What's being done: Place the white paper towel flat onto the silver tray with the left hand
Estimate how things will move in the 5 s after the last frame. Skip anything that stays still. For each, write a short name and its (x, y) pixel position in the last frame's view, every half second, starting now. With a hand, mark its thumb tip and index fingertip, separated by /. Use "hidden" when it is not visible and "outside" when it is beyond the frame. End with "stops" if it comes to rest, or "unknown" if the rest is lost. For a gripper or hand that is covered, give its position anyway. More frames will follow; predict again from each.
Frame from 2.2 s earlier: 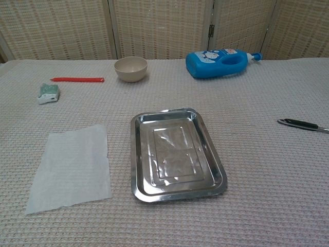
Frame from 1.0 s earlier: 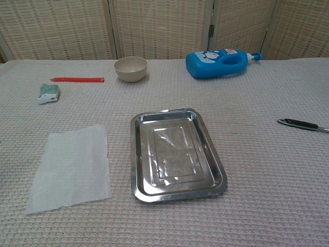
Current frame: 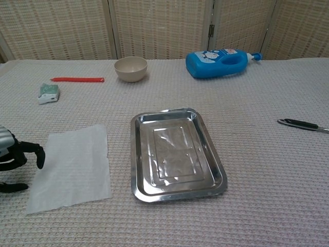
white paper towel: (73, 167) (76, 167) (79, 157) (78, 140) (101, 127) (137, 151) (159, 159) (169, 153) (174, 151) stops
left robot hand: (27, 187)/(40, 168) (44, 186)/(60, 164) (50, 173)/(64, 160) (47, 152)/(62, 138) (70, 139)/(83, 123) (111, 162)/(121, 149) (135, 168)/(143, 158) (146, 162)/(153, 152) (151, 163)/(166, 140) (151, 167)/(172, 130) (149, 166)/(171, 127)

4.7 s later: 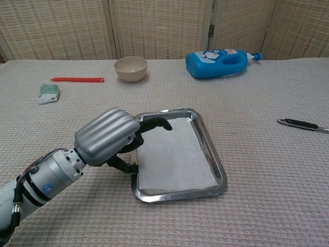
left robot hand: (149, 168)/(171, 130) (150, 165)/(172, 126) (152, 161)/(177, 122) (143, 160)/(172, 121) (129, 158)/(166, 124) (110, 152)/(138, 145) (106, 149)/(131, 147) (112, 161)/(138, 157) (117, 167)/(143, 163) (120, 162)/(147, 155) (78, 147)/(107, 109)

